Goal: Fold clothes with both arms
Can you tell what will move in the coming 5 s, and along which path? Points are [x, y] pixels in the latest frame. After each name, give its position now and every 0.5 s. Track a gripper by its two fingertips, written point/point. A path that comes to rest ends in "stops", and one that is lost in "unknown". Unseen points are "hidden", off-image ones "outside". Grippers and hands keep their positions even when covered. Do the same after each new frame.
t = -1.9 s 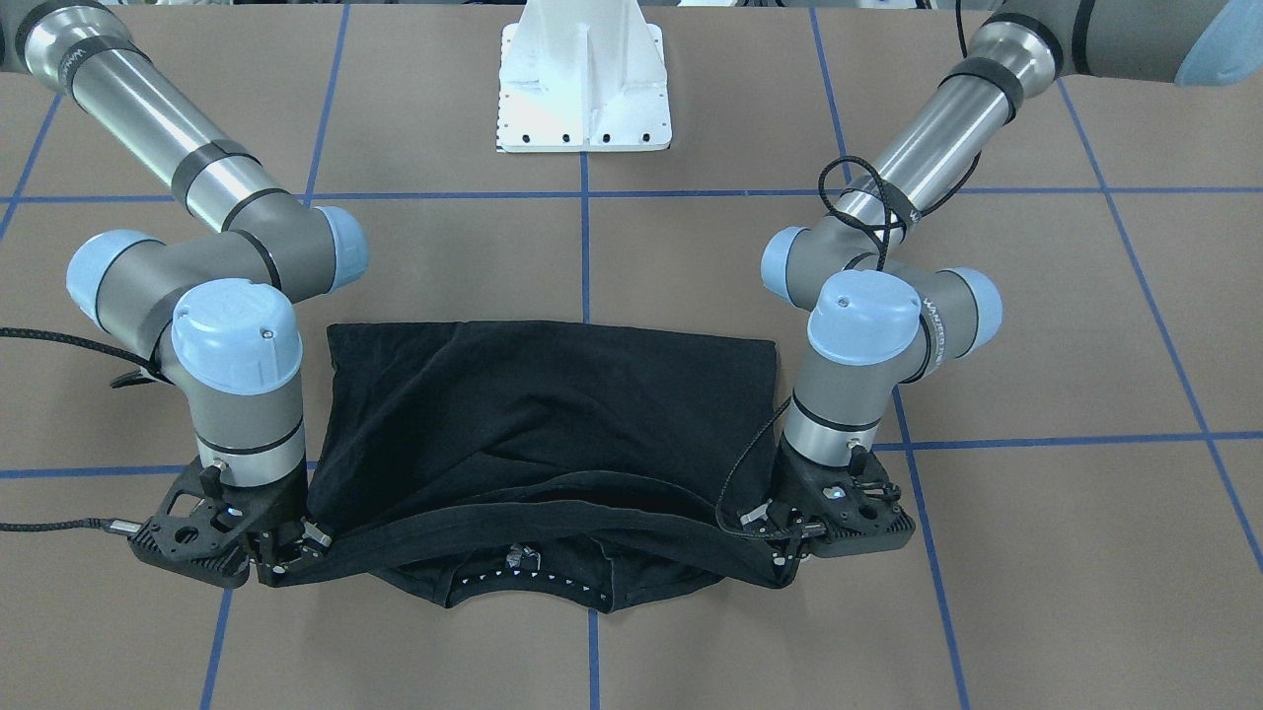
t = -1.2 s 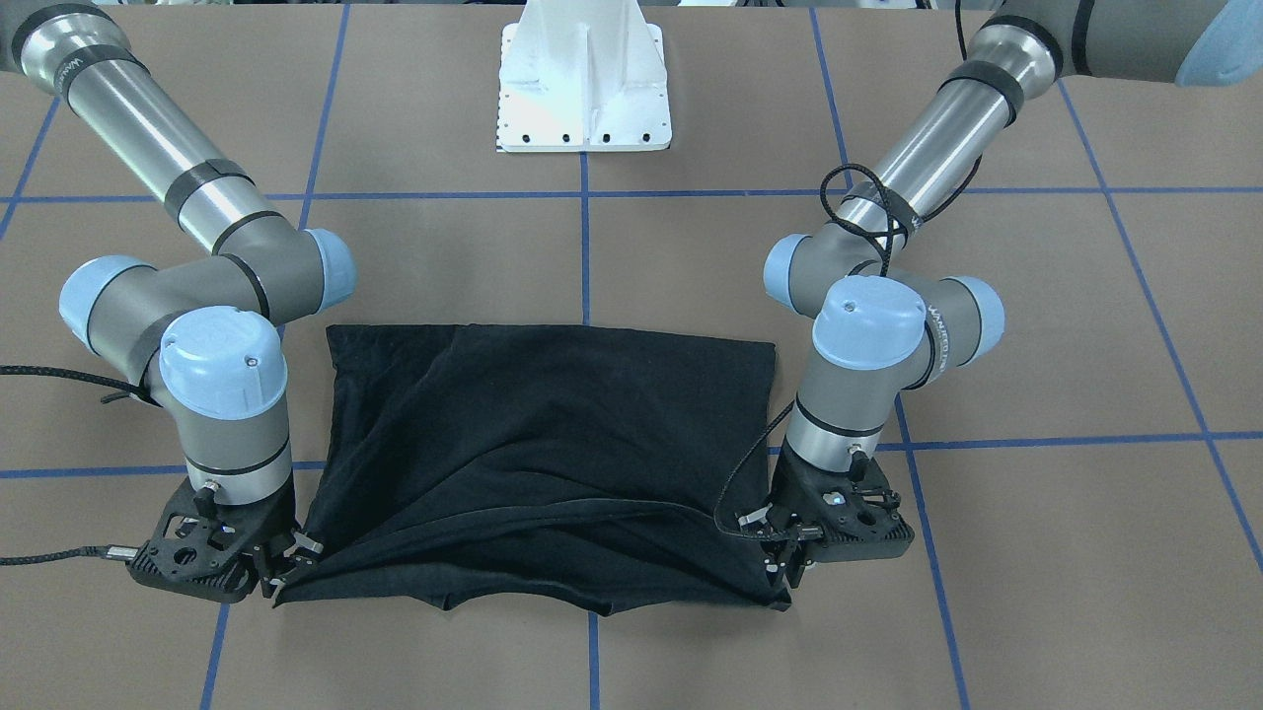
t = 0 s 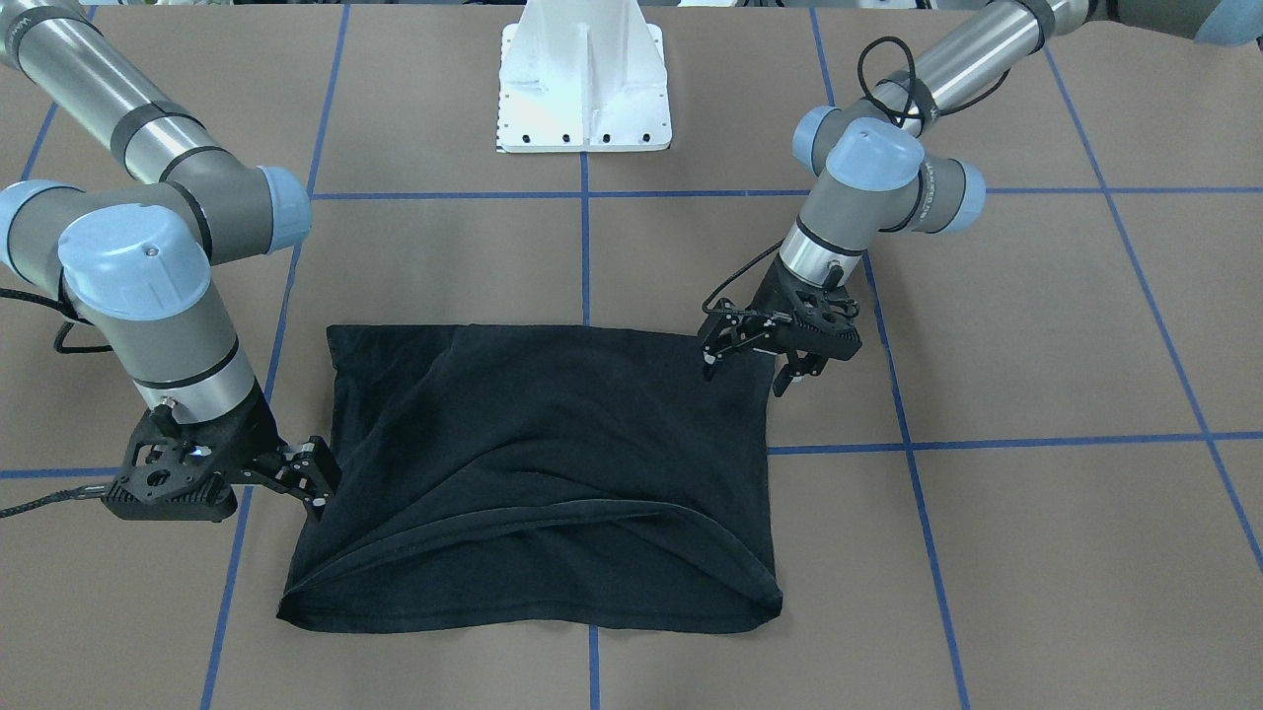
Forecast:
black garment: [543, 479] [543, 479] [543, 479] [544, 479] [551, 476] [557, 474] [632, 490] [715, 510] [730, 522] [742, 531] [742, 531]
robot's left gripper: [772, 393]/[708, 378] [783, 382]/[721, 368] [793, 374]/[733, 360] [771, 364]/[729, 353] [758, 354]/[721, 344] [756, 344]/[753, 343] [866, 413]/[863, 412] [969, 564]/[965, 563] [1000, 632]/[990, 629] [1019, 616]/[950, 591] [1025, 602]/[940, 571]
robot's right gripper: [317, 515]/[227, 515] [319, 514]/[229, 514] [322, 512]/[233, 512] [321, 511]/[232, 511] [318, 511]/[229, 511] [321, 510]/[233, 509] [341, 498]/[254, 499] [370, 479]/[285, 481] [409, 457]/[327, 459] [511, 441]/[434, 441] [601, 433]/[524, 436]

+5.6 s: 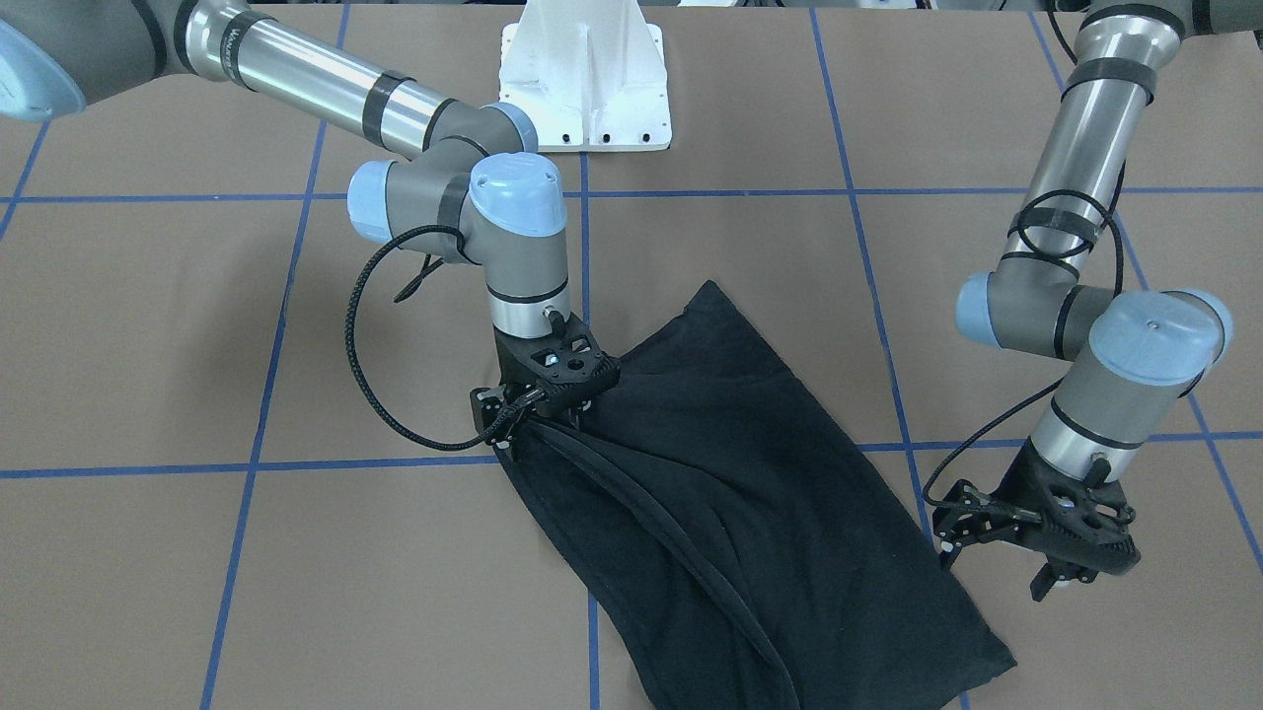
black garment: [742, 531] [742, 531] [742, 531] [742, 531] [715, 521] [688, 511] [674, 506] stops
robot's left gripper: [1028, 594]/[944, 566] [1028, 592]/[944, 565] [1029, 590]/[946, 563] [1030, 588]/[947, 561] [1030, 588]/[947, 562] [1026, 587]/[943, 561] [1022, 586]/[939, 560] [1017, 585]/[934, 559] [947, 540]/[871, 522] [821, 400]/[759, 387] [727, 309]/[672, 305]
robot's right gripper: [577, 425]/[515, 455] [565, 421]/[519, 448] [551, 436]/[533, 447] [540, 445]/[538, 447] [533, 445]/[533, 445] [460, 418]/[460, 418] [443, 391]/[439, 392] [535, 378]/[474, 395] [589, 395]/[515, 409] [557, 418]/[480, 436] [519, 437]/[440, 457]

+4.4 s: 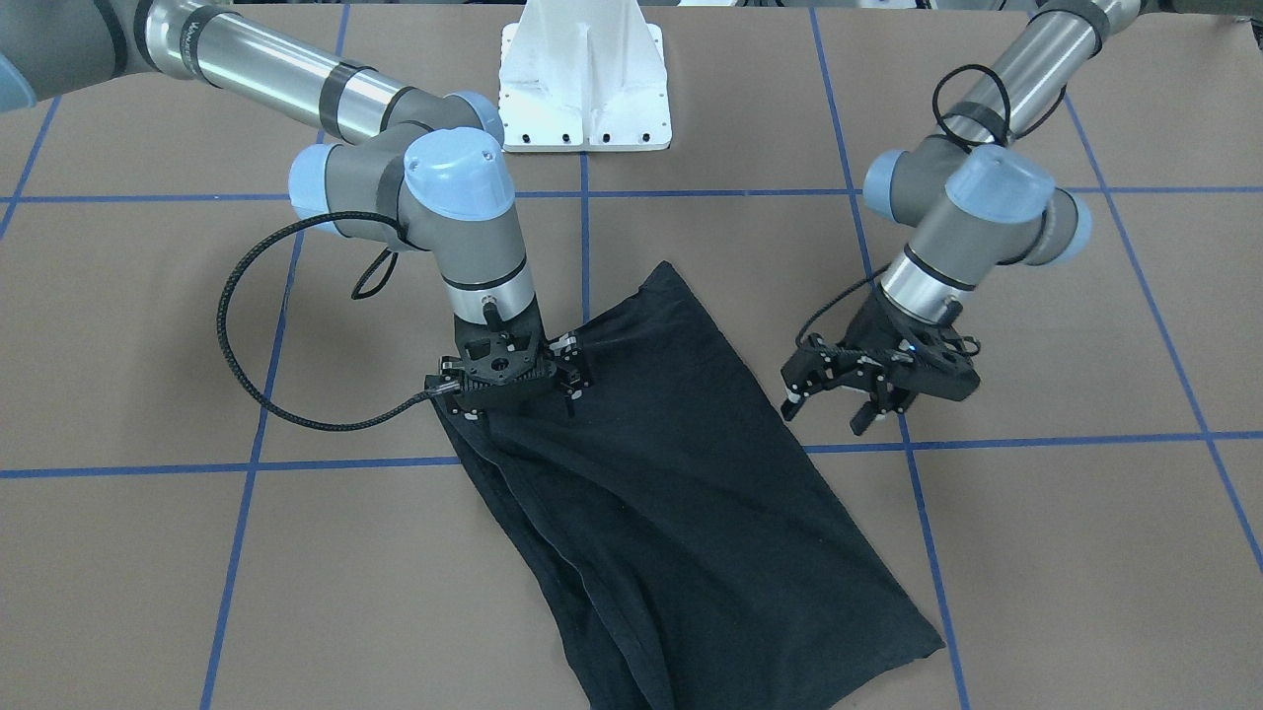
black garment: [671, 505] [671, 505] [671, 505] [671, 505] [671, 505] [671, 477] [671, 431] [672, 392] [683, 388] [693, 384] [697, 383]
robot's left gripper: [848, 429]/[784, 415] [740, 322]/[683, 316] [704, 292]/[654, 291] [687, 289]/[647, 289] [669, 283]/[651, 283] [657, 263]/[656, 263] [643, 216]/[642, 216] [672, 156]/[672, 155] [738, 161]/[737, 161] [768, 167]/[767, 167] [754, 152]/[730, 144]
robot's right gripper: [567, 413]/[491, 429] [524, 435]/[445, 454] [515, 439]/[436, 459] [513, 440]/[434, 459] [511, 442]/[431, 461] [512, 442]/[432, 461] [511, 442]/[431, 461] [511, 441]/[431, 461] [513, 440]/[433, 460] [514, 439]/[434, 459] [525, 428]/[446, 448]

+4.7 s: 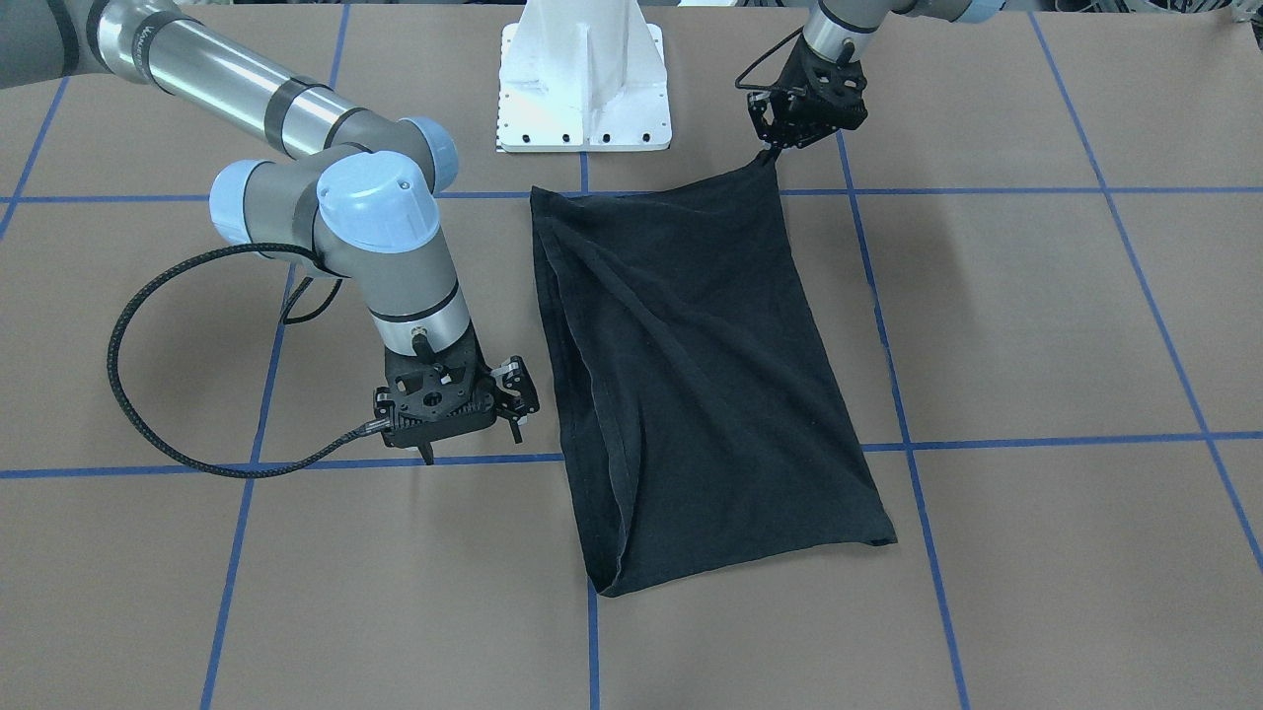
robot's left gripper: [764, 165]/[763, 165] [758, 147]/[716, 133] [771, 169]/[715, 154] [770, 179]/[720, 168] [744, 178]/[741, 177] stops
robot's right gripper: [516, 438]/[436, 458] [534, 418]/[456, 437] [561, 389]/[485, 406] [563, 387]/[487, 404] [564, 378]/[490, 393] [583, 308]/[516, 324] [590, 249]/[527, 263] [593, 227]/[534, 239] [599, 222]/[549, 229] [594, 227]/[556, 232] [589, 231]/[554, 235]

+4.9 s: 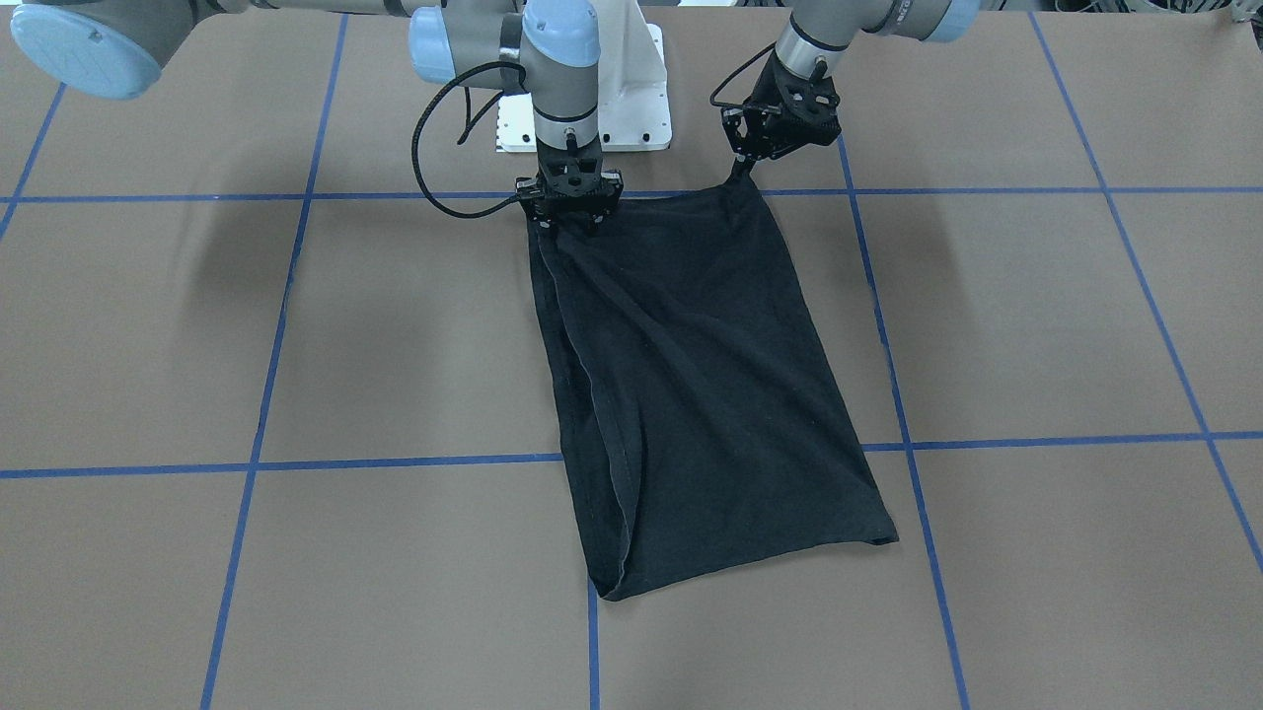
black garment: [697, 383] [697, 383] [697, 383] [697, 383] [697, 383] [697, 383] [697, 383] [697, 383] [697, 383] [695, 378] [688, 352]
robot's left gripper: [739, 177]/[738, 176] [738, 176]/[737, 176] [738, 176]/[737, 176] [738, 177]/[737, 177] [738, 177]/[737, 177] [738, 177]/[737, 176] [737, 176]/[737, 176] [736, 175]/[736, 175] [733, 171]/[732, 171] [721, 166]/[721, 166] [705, 103]/[704, 102]
robot's right gripper: [590, 231]/[553, 235] [576, 228]/[565, 229] [570, 226]/[567, 227] [578, 218]/[529, 222] [574, 211]/[513, 214] [574, 206]/[528, 207] [572, 209]/[530, 209] [563, 215]/[541, 215] [559, 218]/[557, 218] [553, 217]/[552, 217] [539, 155]/[537, 155]

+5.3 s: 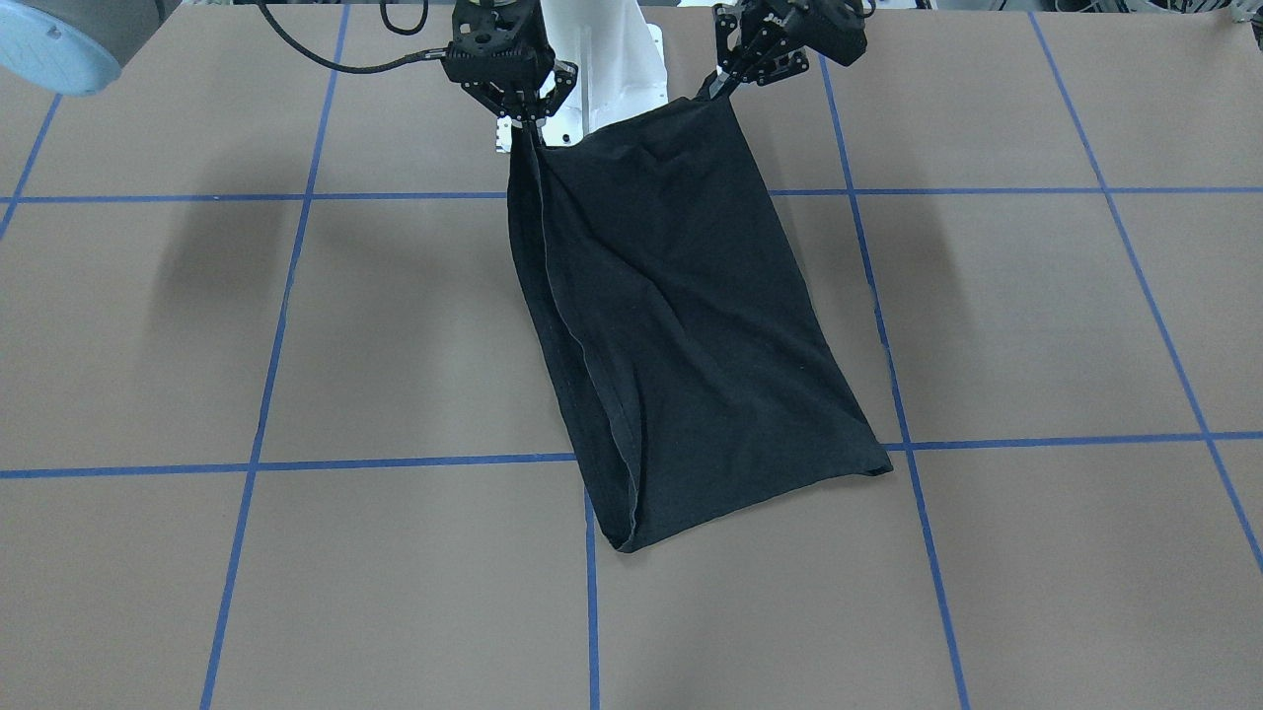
black garment: [683, 327] [696, 366] [709, 394] [722, 415] [735, 436] [736, 451] [736, 461] stops
robot's left gripper: [715, 102]/[714, 101] [748, 216]/[747, 216] [833, 365]/[832, 365] [875, 455]/[874, 455] [889, 491]/[888, 491] [911, 498]/[894, 497] [978, 490]/[897, 477] [1048, 420]/[957, 400] [1205, 355]/[1106, 346] outside outside
robot's right gripper: [537, 143]/[535, 143] [573, 208]/[571, 208] [599, 337]/[597, 336] [643, 426]/[641, 426] [653, 485]/[651, 484] [691, 500]/[657, 495] [718, 495]/[625, 486] [599, 478]/[503, 477] [279, 463]/[173, 478] outside outside

